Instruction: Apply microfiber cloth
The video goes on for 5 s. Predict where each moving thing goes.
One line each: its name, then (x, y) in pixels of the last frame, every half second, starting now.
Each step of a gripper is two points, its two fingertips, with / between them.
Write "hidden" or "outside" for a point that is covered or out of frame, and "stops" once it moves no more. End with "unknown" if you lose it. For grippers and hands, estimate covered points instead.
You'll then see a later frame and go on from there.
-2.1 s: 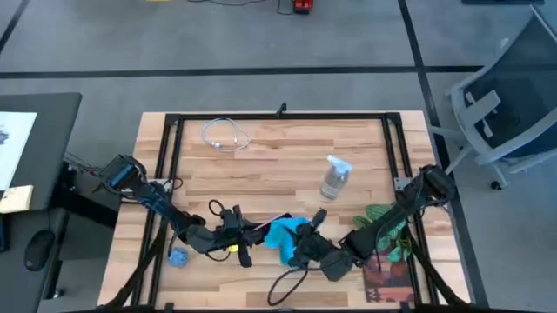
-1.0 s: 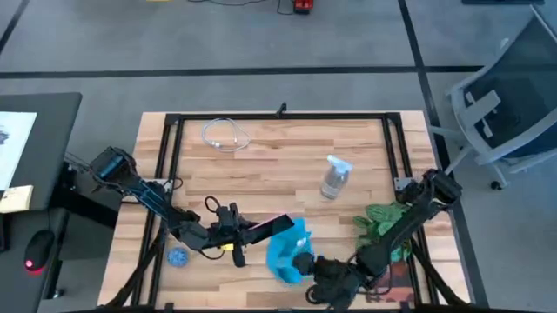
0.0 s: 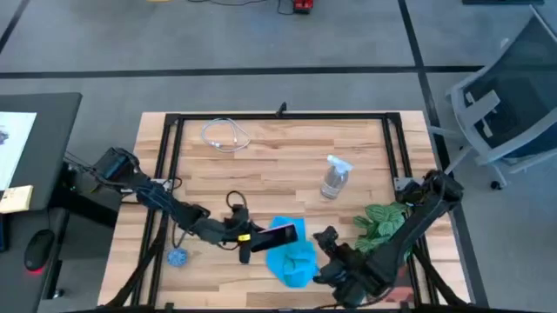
smartphone with pink back: (274, 237) (277, 242) (277, 244) (276, 246) (276, 250) (285, 251) (295, 255) (304, 256) (315, 253) (329, 245) (318, 254)
blue microfiber cloth: (292, 252) (292, 252) (292, 252) (292, 252) (292, 252) (292, 252) (292, 252) (292, 252) (292, 252) (287, 244) (268, 212)
left gripper: (269, 230)/(271, 237) (272, 234)/(272, 241) (273, 236)/(273, 243) (273, 238)/(273, 245) (276, 234)/(274, 249) (272, 231)/(268, 249) (261, 237)/(259, 254) (269, 248)/(267, 264) (283, 256)/(281, 270) (294, 243)/(296, 252) (274, 220)/(276, 224)
right gripper: (313, 279)/(313, 235) (295, 253)/(293, 246) (296, 252)/(296, 245) (291, 252)/(292, 245) (288, 254)/(289, 248) (296, 255)/(297, 251) (305, 261)/(307, 257) (316, 261)/(317, 257) (327, 258)/(329, 254) (339, 251)/(340, 246) (328, 258)/(330, 254)

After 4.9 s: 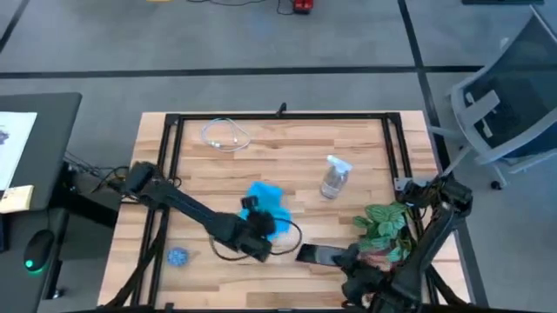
smartphone with pink back: (322, 256) (303, 248) (296, 245) (297, 244) (296, 237) (297, 233) (300, 235) (305, 230) (309, 226) (297, 233) (289, 236)
blue microfiber cloth: (266, 210) (274, 221) (273, 226) (277, 229) (277, 232) (271, 234) (266, 234) (269, 237) (278, 242) stops
left gripper: (271, 218)/(273, 222) (286, 228)/(288, 232) (286, 234)/(286, 239) (290, 236)/(290, 240) (292, 241)/(293, 245) (282, 244)/(283, 249) (269, 244)/(271, 249) (274, 248)/(276, 252) (287, 254)/(288, 259) (275, 247)/(279, 256) (266, 234)/(271, 247)
right gripper: (332, 259)/(333, 255) (313, 255)/(315, 250) (307, 254)/(309, 250) (307, 253)/(309, 249) (306, 247)/(308, 243) (307, 243)/(309, 239) (310, 243)/(312, 239) (314, 237)/(317, 233) (314, 230)/(316, 225) (302, 232)/(301, 227) (295, 233)/(293, 229)

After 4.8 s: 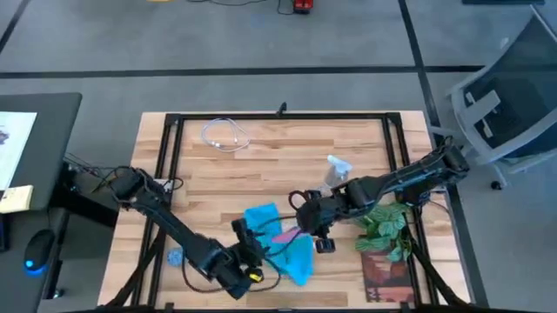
smartphone with pink back: (291, 235) (287, 237) (281, 237) (267, 234) (267, 235) (271, 239) (272, 240) (273, 237) (283, 230) stops
blue microfiber cloth: (280, 243) (280, 243) (280, 243) (279, 243) (278, 242) (279, 241) (280, 241) (279, 239) (276, 235) (280, 233) (289, 234)
left gripper: (264, 234)/(270, 249) (269, 235)/(273, 245) (270, 236)/(273, 242) (259, 236)/(262, 241) (259, 239)/(262, 244) (262, 243)/(265, 247) (263, 243)/(266, 247) (266, 241)/(268, 244) (275, 236)/(277, 240) (280, 230)/(283, 234) (279, 234)/(281, 238)
right gripper: (297, 232)/(295, 228) (292, 234)/(290, 230) (288, 239)/(287, 233) (288, 257)/(290, 244) (279, 258)/(282, 248) (273, 246)/(276, 241) (289, 260)/(292, 255) (292, 262)/(294, 252) (282, 247)/(286, 242) (285, 238)/(288, 234) (290, 224)/(293, 221)

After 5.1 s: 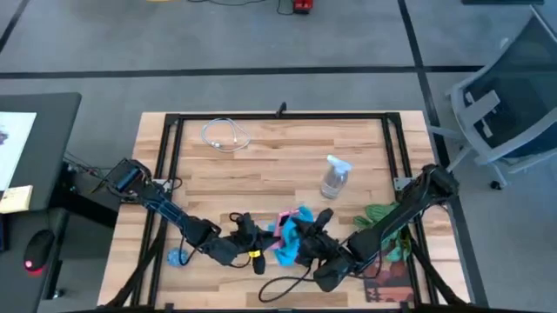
smartphone with pink back: (285, 229) (285, 230) (279, 225) (256, 212) hidden hidden (251, 228) (253, 228) stops
blue microfiber cloth: (291, 235) (291, 236) (291, 241) (305, 238) (305, 237) (305, 237) (305, 237) (305, 237) (303, 226) (295, 167) (284, 187)
left gripper: (278, 235)/(281, 239) (277, 236)/(278, 240) (271, 230)/(273, 235) (247, 217)/(250, 221) (233, 218)/(236, 223) (249, 226)/(252, 230) (249, 225)/(252, 230) (247, 224)/(255, 232) (242, 223)/(255, 235) (227, 222)/(241, 236) (220, 227)/(233, 240)
right gripper: (291, 222)/(294, 218) (285, 219)/(288, 216) (292, 229)/(295, 225) (323, 224)/(326, 221) (322, 223)/(325, 220) (322, 224)/(325, 221) (322, 224)/(325, 221) (322, 223)/(324, 220) (316, 213)/(318, 210) (288, 167)/(291, 164) (279, 214)/(294, 200)

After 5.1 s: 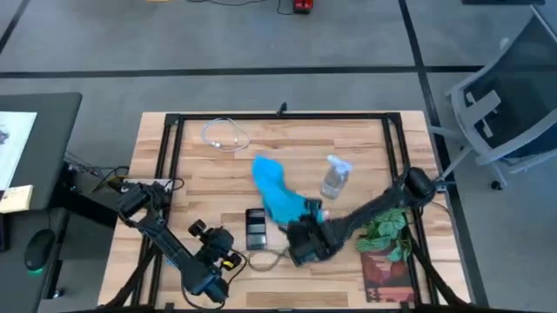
blue microfiber cloth: (282, 196) (286, 202) (290, 208) stops
left gripper: (219, 229)/(231, 241) (226, 218)/(234, 228) (233, 208)/(236, 216) (235, 192)/(236, 199) (219, 183)/(219, 190) (215, 186)/(214, 193) (216, 188)/(216, 194) stops
right gripper: (278, 228)/(296, 211) (307, 224)/(319, 213) (335, 221)/(341, 215) (351, 210)/(353, 207) (350, 198)/(351, 195) stops

